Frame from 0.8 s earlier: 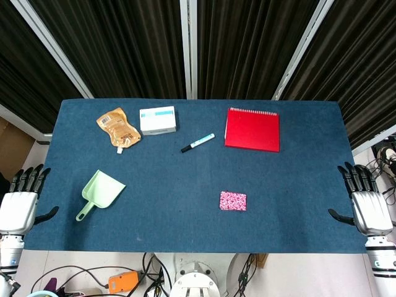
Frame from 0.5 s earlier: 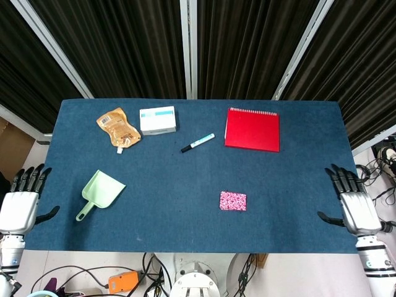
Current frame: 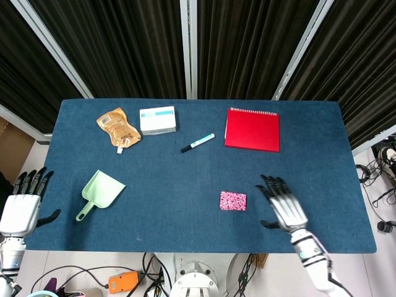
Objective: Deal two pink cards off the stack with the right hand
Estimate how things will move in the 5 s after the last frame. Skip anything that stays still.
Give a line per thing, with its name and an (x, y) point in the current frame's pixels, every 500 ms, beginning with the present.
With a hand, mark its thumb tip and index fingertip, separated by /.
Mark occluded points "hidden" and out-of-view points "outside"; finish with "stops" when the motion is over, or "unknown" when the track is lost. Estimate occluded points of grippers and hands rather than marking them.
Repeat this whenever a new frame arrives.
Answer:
pink patterned card: (233, 201) (233, 201) (233, 201) (233, 201) (233, 201) (236, 196) (246, 180) (252, 170) stops
right robot hand: (260, 222)/(256, 186) (244, 217)/(241, 188) (235, 213)/(232, 189) (233, 212)/(231, 189) (233, 211)/(230, 189) (236, 206)/(234, 184) (246, 190)/(244, 169) (253, 181)/(251, 158) (250, 195)/(246, 167) (240, 212)/(235, 186) (236, 211)/(231, 188)

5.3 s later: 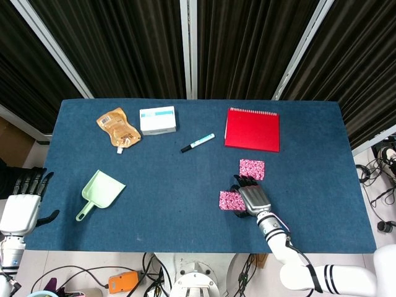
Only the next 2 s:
pink patterned card: (233, 200) (232, 201) (231, 199) (277, 192) (286, 198)
left robot hand: (59, 210)/(53, 172) (58, 210)/(53, 172) (59, 210)/(53, 171) (63, 208)/(59, 170) (67, 208)/(62, 170)
right robot hand: (235, 211)/(230, 189) (234, 211)/(230, 190) (233, 209)/(230, 188) (279, 204)/(278, 180) (288, 210)/(286, 185)

